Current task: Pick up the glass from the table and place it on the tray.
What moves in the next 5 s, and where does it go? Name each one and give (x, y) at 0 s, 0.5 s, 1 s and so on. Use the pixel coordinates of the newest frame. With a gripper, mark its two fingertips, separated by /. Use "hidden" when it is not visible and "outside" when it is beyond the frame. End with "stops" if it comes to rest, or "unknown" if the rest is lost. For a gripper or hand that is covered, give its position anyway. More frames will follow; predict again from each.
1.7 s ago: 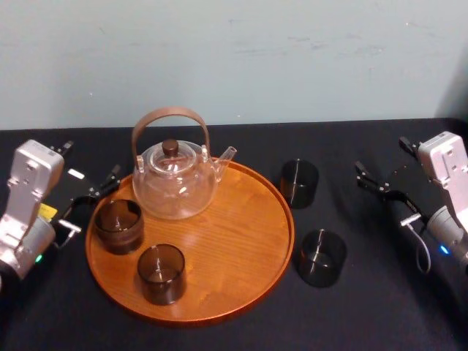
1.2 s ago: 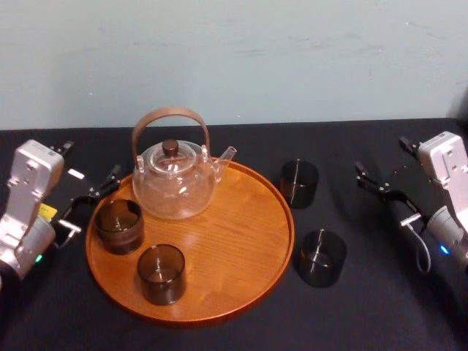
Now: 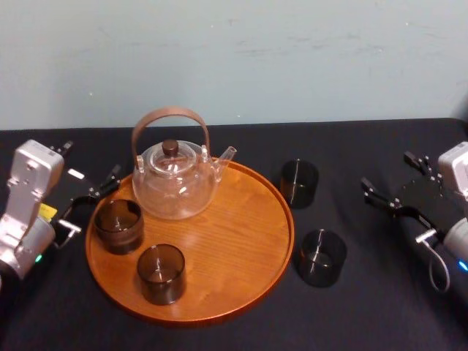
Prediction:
robot's right gripper: (366, 178)/(406, 155) (381, 208)/(420, 185) (381, 254)/(416, 226) (366, 273)/(396, 242) (350, 272)/(379, 242) (334, 275)/(362, 245) (324, 272)/(352, 244) (315, 268)/(342, 241) (310, 262)/(339, 237) (306, 258)/(334, 233) (308, 256)/(333, 233)

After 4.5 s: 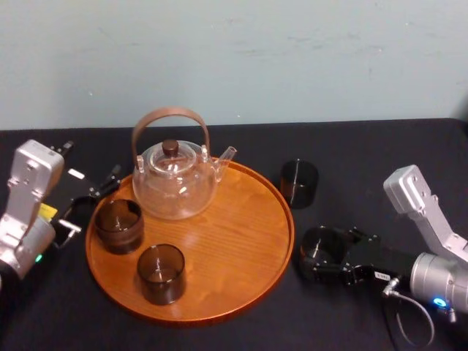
smoky glass cup: (322, 254) (322, 253) (323, 253) (327, 232) (301, 233) (276, 235) (250, 236) (245, 244) (239, 251) (235, 257) (234, 257)
robot's right gripper: (306, 258)/(334, 233) (308, 256)/(333, 233) (308, 256)/(333, 233) (312, 234)/(338, 210) (303, 212)/(327, 186) (265, 222)/(286, 191) (237, 244)/(255, 212) (227, 255)/(244, 223) (222, 261)/(240, 230) stops

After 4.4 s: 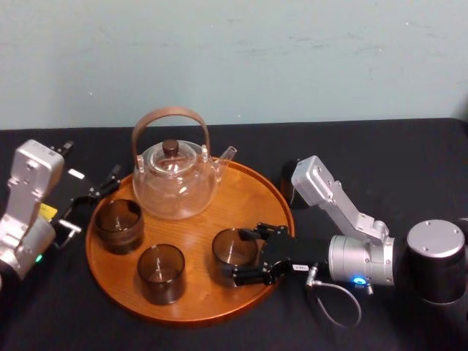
robot's right gripper: (221, 264)/(239, 233) (222, 263)/(240, 232) (222, 265)/(242, 231) (222, 265)/(242, 231) (243, 265)/(263, 232) (279, 267)/(297, 232) (317, 229)/(343, 204) (318, 208)/(348, 189) (312, 195)/(342, 178) (304, 189)/(334, 172) (296, 187)/(327, 170)

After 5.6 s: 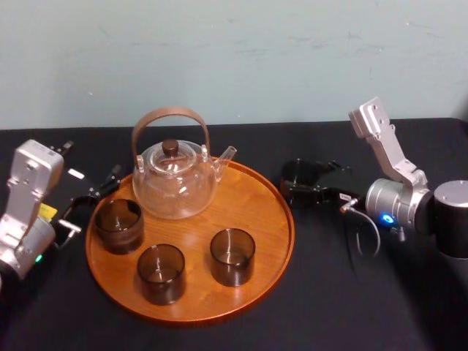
smoky glass cup: (299, 184) (299, 184) (299, 184) (299, 184) (303, 175) (288, 171) (269, 174) (251, 188) (247, 194) (248, 198) (249, 200)
robot's right gripper: (286, 182)/(316, 165) (283, 179)/(313, 163) (283, 179)/(312, 163) (284, 178)/(311, 163) (291, 169)/(318, 153) (281, 160)/(307, 140) (255, 171)/(279, 148) (236, 188)/(258, 163) (233, 193)/(256, 170) (234, 198)/(256, 175) (235, 199)/(257, 176)

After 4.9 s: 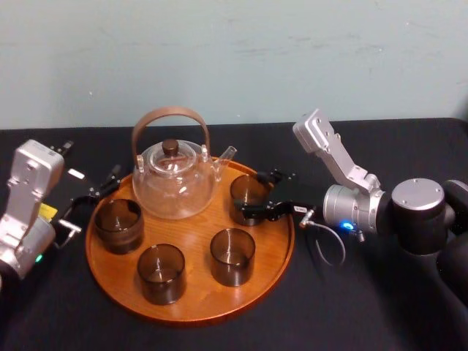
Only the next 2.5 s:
robot's right gripper: (235, 199)/(257, 176) (234, 201)/(259, 175) (237, 201)/(261, 175) (258, 201)/(282, 174) (294, 185)/(320, 159) (327, 165)/(361, 147)

